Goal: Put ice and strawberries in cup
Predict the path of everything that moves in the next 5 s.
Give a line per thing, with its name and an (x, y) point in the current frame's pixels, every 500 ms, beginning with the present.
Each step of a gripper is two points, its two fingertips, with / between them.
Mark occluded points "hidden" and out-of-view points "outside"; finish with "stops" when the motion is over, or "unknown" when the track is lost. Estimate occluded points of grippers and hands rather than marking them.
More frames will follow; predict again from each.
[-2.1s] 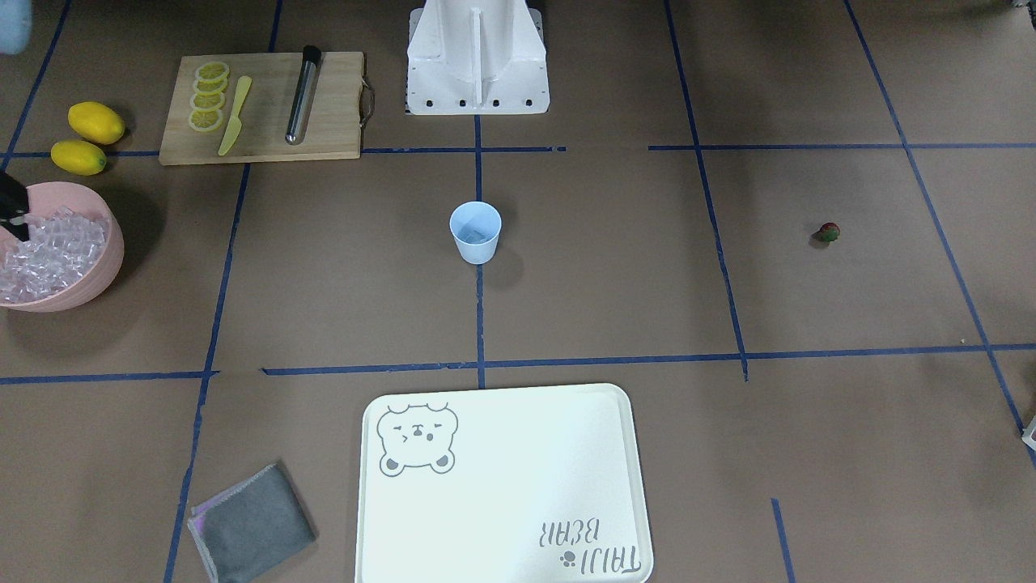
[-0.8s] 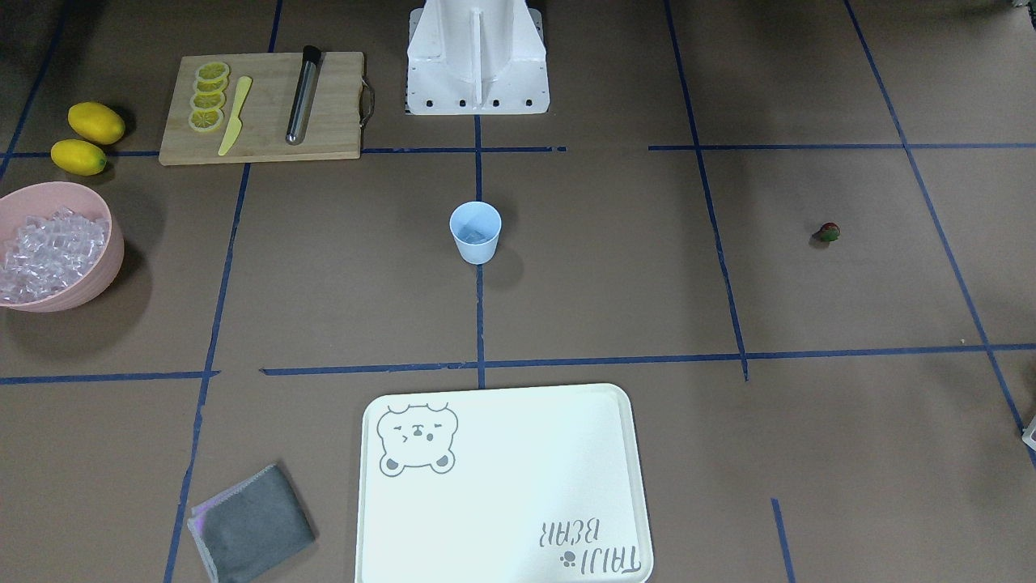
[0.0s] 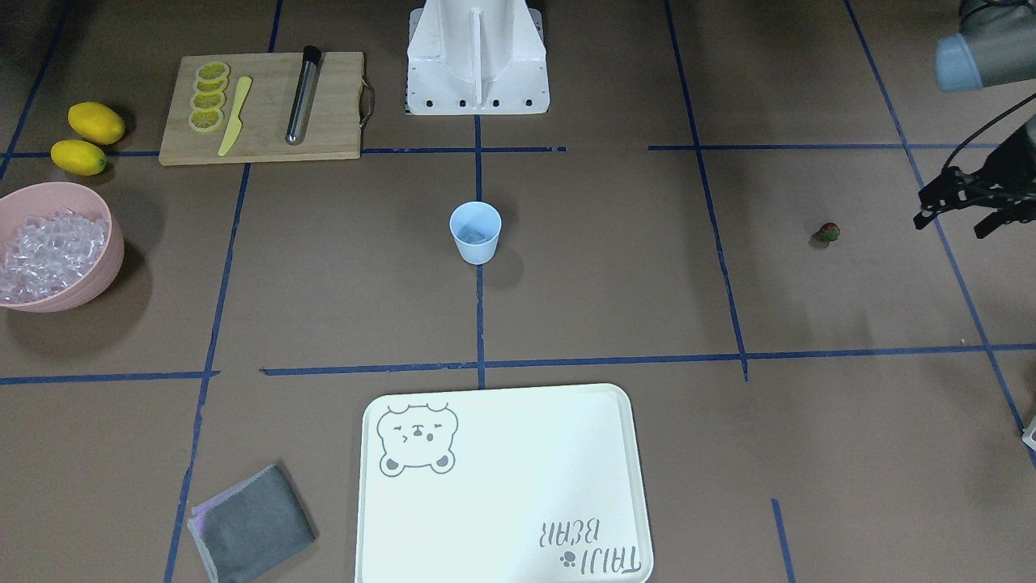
small red and green strawberry: (827, 233) (827, 233) (827, 233) (827, 233) (827, 233) (832, 221) (840, 198) (844, 176) (746, 164) (649, 153) (566, 168)
right gripper: (918, 225)/(979, 235) (852, 224)/(910, 231) (809, 224)/(860, 229) (813, 227)/(851, 230) (817, 229)/(842, 231) (824, 217)/(843, 219) (832, 194)/(852, 197) (836, 171)/(856, 174) (737, 160)/(759, 163) (638, 149)/(663, 151) (555, 165)/(580, 166)

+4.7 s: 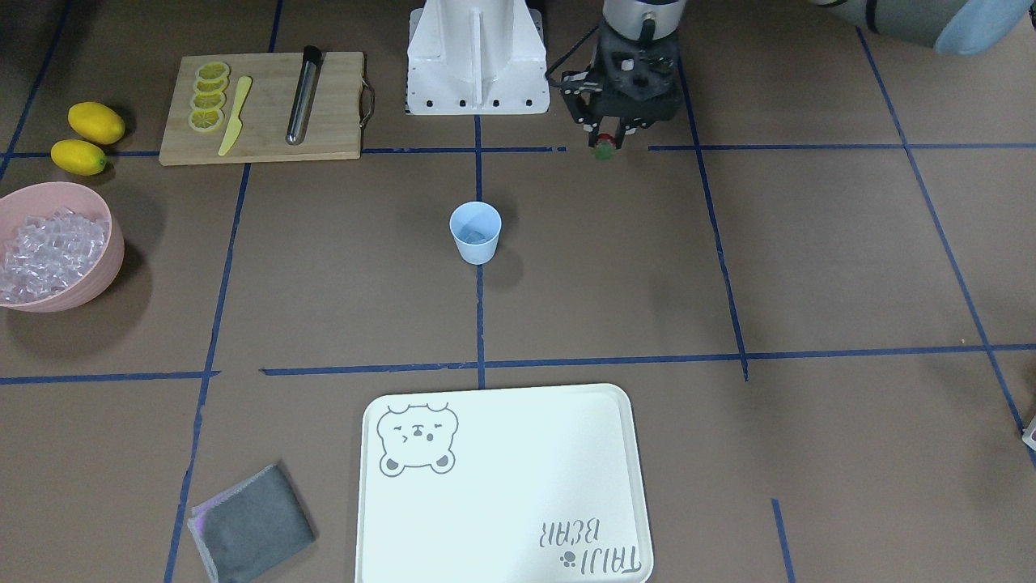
small red and green strawberry: (604, 147) (534, 185) (487, 213) (486, 222) (485, 231) stops
right gripper: (592, 144)/(618, 146) (523, 183)/(547, 184) (478, 209)/(506, 209) (484, 208)/(529, 210) (491, 208)/(551, 212) (583, 213)/(654, 221) (747, 223)/(822, 236) (910, 233)/(990, 252) outside outside outside

